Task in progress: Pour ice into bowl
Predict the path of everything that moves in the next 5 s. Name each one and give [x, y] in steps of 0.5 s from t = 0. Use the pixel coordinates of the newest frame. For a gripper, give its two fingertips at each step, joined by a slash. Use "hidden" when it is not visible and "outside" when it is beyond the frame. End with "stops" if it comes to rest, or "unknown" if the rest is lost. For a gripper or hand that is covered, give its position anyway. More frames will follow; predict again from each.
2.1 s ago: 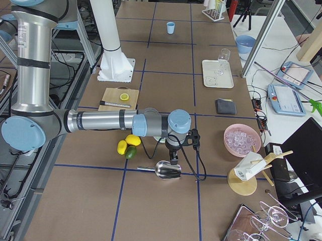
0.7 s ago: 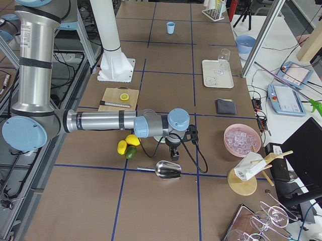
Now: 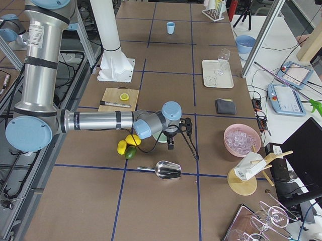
light green bowl: [163, 135] [163, 135] [163, 133] [165, 128] [167, 123] [170, 100] [172, 73] [174, 55] stops
robot's left gripper: outside outside outside outside outside outside outside outside outside/[180, 1] [182, 3]/[181, 5] [177, 12]/[176, 16]
robot's right gripper: [169, 132]/[170, 147] [163, 131]/[163, 144] [161, 137]/[160, 147] [161, 141]/[161, 142] [165, 133]/[165, 135] [174, 95]/[174, 96] [167, 66]/[167, 67] [169, 61]/[169, 61] [169, 61]/[168, 62] [173, 48]/[168, 56] [179, 47]/[173, 57]

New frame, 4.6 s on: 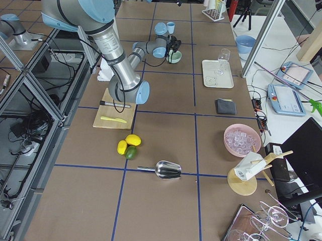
robot's left gripper: [181, 4]/[180, 6] [176, 13]/[175, 17] [171, 16]/[170, 21] [166, 22]/[164, 26] [165, 23]/[164, 27] [166, 22]/[165, 26] [167, 23]/[166, 28] [169, 23]/[169, 28] [170, 24]/[170, 30] [171, 25]/[171, 30] [173, 26]/[173, 31]
robot's right gripper: [174, 46]/[169, 56] [180, 47]/[174, 57] [182, 48]/[176, 59] stops

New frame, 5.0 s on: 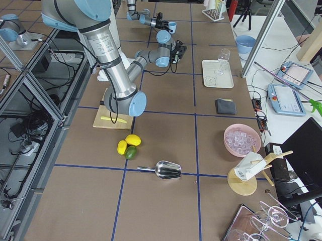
light blue cup: [172, 28] [173, 28] [173, 28] [175, 30] [177, 32] [177, 34] [177, 36] [178, 42] [177, 44] stops
robot's left gripper: [173, 26]/[173, 31] [174, 26]/[175, 31] [176, 26]/[176, 31] [179, 26]/[178, 30] [181, 30]/[179, 36] [183, 34]/[180, 41] [182, 35]/[179, 42] [183, 39]/[179, 46] [182, 42]/[178, 47] stops
robot's right gripper: [181, 50]/[175, 60] [181, 50]/[175, 60] [181, 50]/[175, 60] [181, 49]/[175, 60] [182, 49]/[176, 60] [184, 52]/[178, 63] [184, 55]/[178, 66] [184, 56]/[178, 67] [185, 57]/[178, 68] stops

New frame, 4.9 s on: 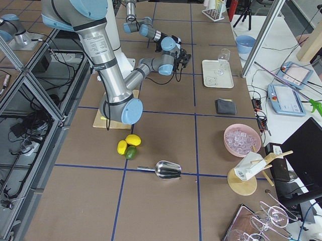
light blue cup: [176, 46] [176, 45] [175, 45] [173, 41] [173, 36] [172, 30] [172, 25] stops
robot's left gripper: [181, 44]/[177, 47] [180, 43]/[176, 47] [179, 43]/[174, 49] [176, 40]/[173, 47] [175, 36]/[174, 42] [174, 29]/[175, 34] [175, 24]/[175, 28] [175, 24]/[176, 27] [176, 26]/[176, 30] [175, 24]/[175, 29] [173, 22]/[173, 27]
robot's right gripper: [184, 59]/[178, 69] [184, 59]/[178, 70] [184, 59]/[178, 70] [184, 58]/[178, 69] [183, 57]/[177, 67] [180, 57]/[174, 67] [177, 56]/[172, 66] stops

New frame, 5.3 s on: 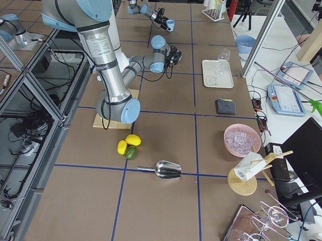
light green bowl: [174, 57] [174, 57] [174, 57] [174, 57] [174, 57] [174, 57] [176, 58] [178, 61] [178, 65] [173, 79] [170, 93]
robot's left gripper: [172, 24]/[170, 30] [168, 24]/[165, 29] [165, 21]/[161, 26] [166, 14]/[161, 19] [169, 11]/[163, 16] [170, 11]/[164, 16] [170, 11]/[164, 17] [170, 11]/[164, 17] [170, 10]/[165, 15] [177, 7]/[173, 12] [182, 3]/[177, 8]
robot's right gripper: [175, 55]/[170, 66] [176, 54]/[170, 65] [170, 55]/[165, 65] [169, 55]/[164, 64] [170, 56]/[165, 64] [169, 58]/[166, 63] [170, 59]/[170, 60] [174, 59]/[174, 60] [174, 72]/[174, 72] [171, 87]/[171, 87] [168, 101]/[168, 102]

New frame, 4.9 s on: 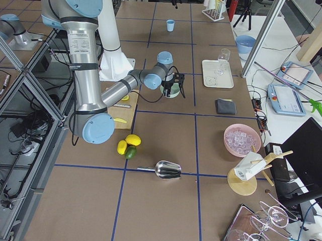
light green bowl: [170, 89] [168, 103] [166, 118] [166, 124] [167, 124] [168, 124] hidden hidden hidden hidden [168, 122]
robot's left gripper: [181, 3]/[177, 8] [182, 2]/[178, 7] [182, 1]/[178, 6] [183, 1]/[179, 5] outside/[178, 4] outside/[179, 4] outside/[178, 3] [180, 2]/[176, 5] outside/[175, 2] outside outside
robot's right gripper: [168, 97]/[168, 97] [167, 117]/[167, 117] [166, 131]/[166, 131] [165, 131]/[165, 132] [166, 130]/[166, 130] [167, 131]/[167, 132] [170, 122]/[170, 130] [174, 124]/[174, 139] [167, 148]/[169, 165] [162, 154]/[164, 172] [162, 152]/[163, 170]

